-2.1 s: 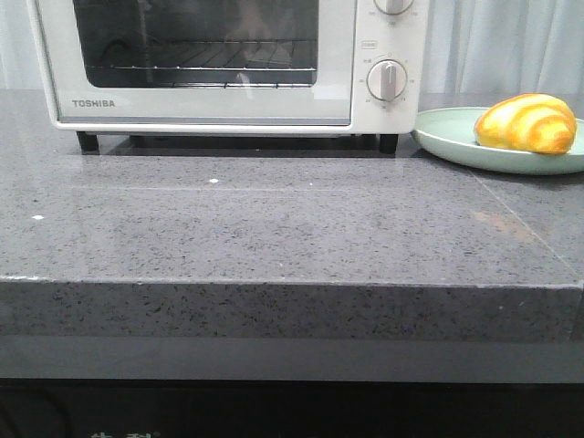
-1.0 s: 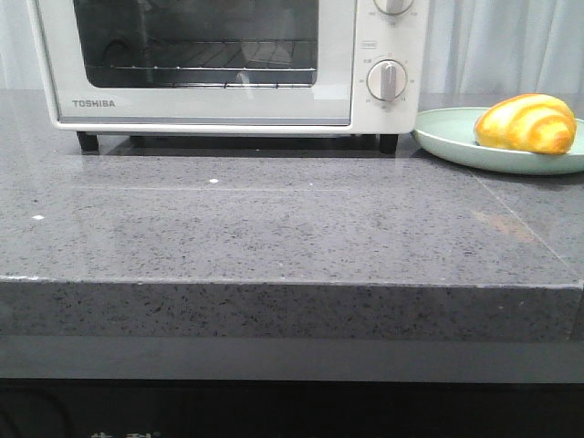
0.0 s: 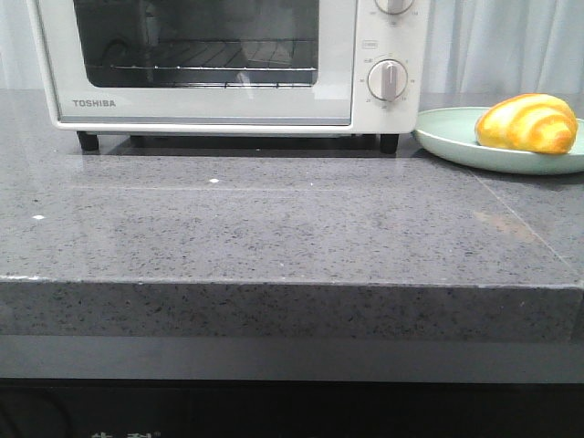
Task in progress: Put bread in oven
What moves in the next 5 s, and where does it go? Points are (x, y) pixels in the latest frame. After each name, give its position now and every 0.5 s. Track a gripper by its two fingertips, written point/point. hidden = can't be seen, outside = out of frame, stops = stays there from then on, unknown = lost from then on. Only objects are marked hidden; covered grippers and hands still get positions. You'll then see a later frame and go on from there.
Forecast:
white oven door with glass window: (196, 50) (196, 50) (196, 50) (196, 50) (194, 52) (187, 115) (185, 157) stops
robot's left gripper: outside outside outside outside outside (152, 130)/(152, 130) (105, 50)/(105, 50) outside outside stops
robot's right gripper: outside outside outside outside outside outside outside outside outside (562, 36)/outside (540, 85)/outside

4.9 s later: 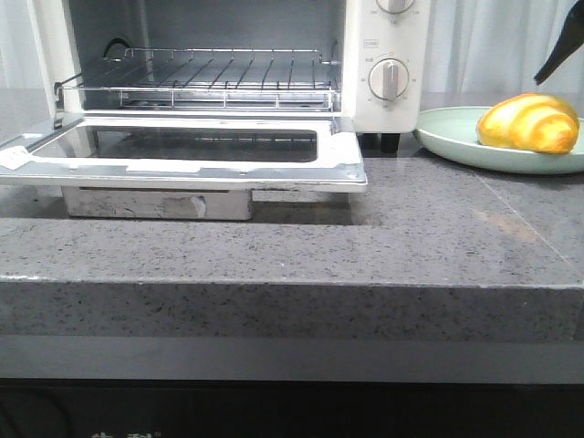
yellow croissant: (527, 124) (519, 125) (517, 85) (426, 53) (264, 25) (214, 36) (212, 46) (212, 51) (213, 56) stops
robot's right gripper: (551, 76)/outside (521, 99)/(561, 133) (528, 63)/(557, 91) (508, 7)/(543, 50) outside/(285, 28) outside/(250, 20) (218, 16)/(250, 54) (211, 2)/(257, 58) outside outside outside

